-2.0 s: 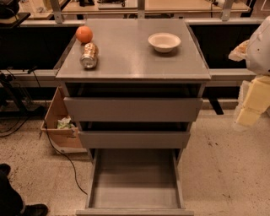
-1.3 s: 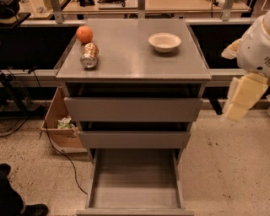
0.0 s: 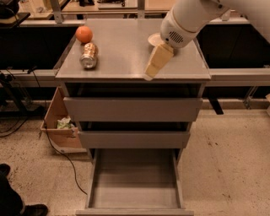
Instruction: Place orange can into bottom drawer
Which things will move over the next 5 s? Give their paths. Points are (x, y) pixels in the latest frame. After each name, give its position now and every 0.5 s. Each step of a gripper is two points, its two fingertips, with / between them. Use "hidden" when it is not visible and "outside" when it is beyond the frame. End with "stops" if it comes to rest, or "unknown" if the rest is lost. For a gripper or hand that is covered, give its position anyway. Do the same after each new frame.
orange soda can: (89, 55) (89, 55) (89, 55) (89, 55) (89, 55) (89, 55) (89, 55) (90, 54) (90, 53) (100, 58) (102, 67)
robot gripper: (147, 78)/(162, 30) (140, 78)/(155, 33) (113, 74)/(130, 35) (86, 70)/(107, 37) (77, 67)/(100, 38) (68, 65)/(93, 38) (70, 63)/(96, 42) (78, 59)/(97, 48) (81, 57)/(96, 49) (91, 60)/(104, 51) (94, 69)/(105, 59)

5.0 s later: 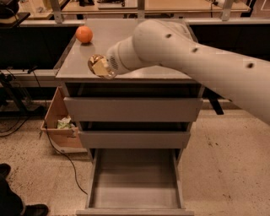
orange soda can: (102, 67) (103, 76) (104, 86) (105, 93) (116, 112) (128, 123) (138, 134) (139, 136) (146, 145) (153, 154) (159, 161)
robot gripper: (94, 69)/(105, 59) (97, 79)/(106, 68) (100, 89)/(108, 78) (101, 97)/(108, 85) (113, 117)/(118, 105) (126, 128)/(133, 112) (138, 138)/(143, 123) (140, 141)/(144, 126) (147, 150)/(150, 136) (154, 159)/(157, 145) (160, 166)/(162, 153)

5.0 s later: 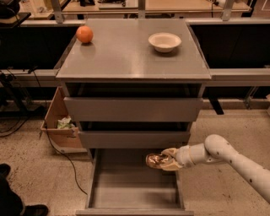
orange soda can: (159, 161) (160, 164) (161, 167) (163, 171) (165, 175) (162, 175) (161, 175) (158, 176) (157, 179) (162, 184) (164, 186)
robot gripper: (160, 166)/(162, 153) (162, 169)/(163, 155) (163, 173)/(164, 159) (164, 176)/(165, 163) (165, 180)/(166, 167) (163, 181)/(164, 168) (161, 181)/(163, 168) (158, 182)/(161, 169) (157, 185)/(159, 172) (159, 194)/(162, 166) (160, 197)/(163, 164)

